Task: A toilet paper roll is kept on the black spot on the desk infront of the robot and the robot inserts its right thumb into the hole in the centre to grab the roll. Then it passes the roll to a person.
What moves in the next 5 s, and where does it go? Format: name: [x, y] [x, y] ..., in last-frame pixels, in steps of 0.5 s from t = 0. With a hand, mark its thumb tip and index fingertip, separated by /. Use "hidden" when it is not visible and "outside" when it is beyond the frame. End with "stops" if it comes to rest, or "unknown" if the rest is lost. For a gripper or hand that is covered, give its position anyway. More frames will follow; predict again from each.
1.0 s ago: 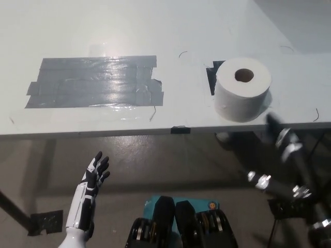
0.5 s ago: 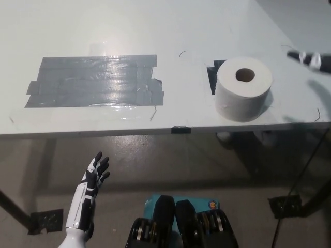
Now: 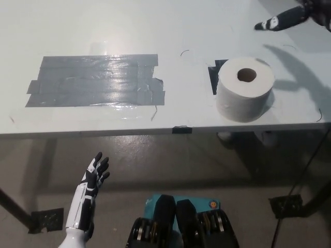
white toilet paper roll: [245, 89] [245, 89] [245, 89] [245, 89] [245, 89] [245, 89] [244, 90] [243, 89] [242, 86] [242, 76] [246, 66]
left robot hand: [89, 172]/[100, 152] [93, 169]/[104, 150] [94, 165]/[105, 145] [94, 165]/[105, 145] [94, 165]/[105, 145] [95, 165]/[106, 145] [95, 164]/[107, 144] [96, 161]/[108, 141] [97, 159]/[109, 139] [97, 155]/[109, 136] [98, 155]/[110, 136]
right robot hand: [255, 27]/[269, 0] [237, 51]/[232, 10] [249, 75]/[242, 39] [251, 78]/[245, 39] [248, 75]/[240, 37] [246, 78]/[238, 44] [243, 80]/[235, 47] [239, 78]/[230, 47] [240, 74]/[235, 52] [246, 67]/[248, 43] [259, 66]/[259, 39]

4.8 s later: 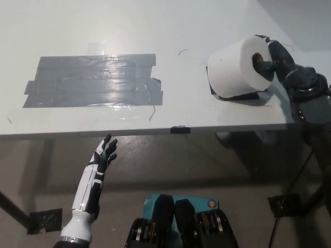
white toilet paper roll: [241, 67] [254, 64] [252, 32] [244, 8] [221, 4] [213, 17] [205, 10] [190, 28] hidden hidden hidden
left robot hand: [98, 154]/[110, 135] [98, 156]/[110, 137] [99, 155]/[111, 137] [99, 154]/[111, 136] [100, 154]/[112, 135] [100, 153]/[113, 135] [101, 151]/[114, 132] [101, 148]/[114, 130] [103, 147]/[116, 128] [104, 146]/[117, 127] [105, 147]/[118, 129]
right robot hand: [254, 65]/[254, 37] [266, 68]/[267, 42] [257, 44]/[245, 42] [247, 17]/[232, 23] [233, 7]/[231, 4] [228, 15]/[243, 0] [212, 7]/[228, 0] [198, 34]/[213, 1] outside outside [238, 63]/[239, 0]
human hand: outside [194, 34]/[200, 50] [176, 55]/[192, 84] [167, 59]/[188, 93] [164, 48]/[185, 82] [164, 33]/[190, 70] [162, 11]/[188, 51] [157, 21]/[170, 57] outside outside outside

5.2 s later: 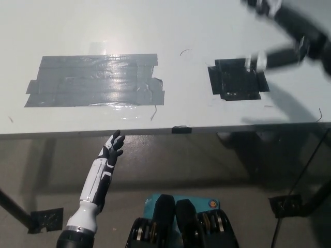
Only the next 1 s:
left robot hand: [106, 148]/[119, 130] [110, 128]/[124, 111] [108, 148]/[121, 130]
right robot hand: [238, 63]/[239, 0] [216, 171]/[222, 108] [226, 183]/[241, 128]

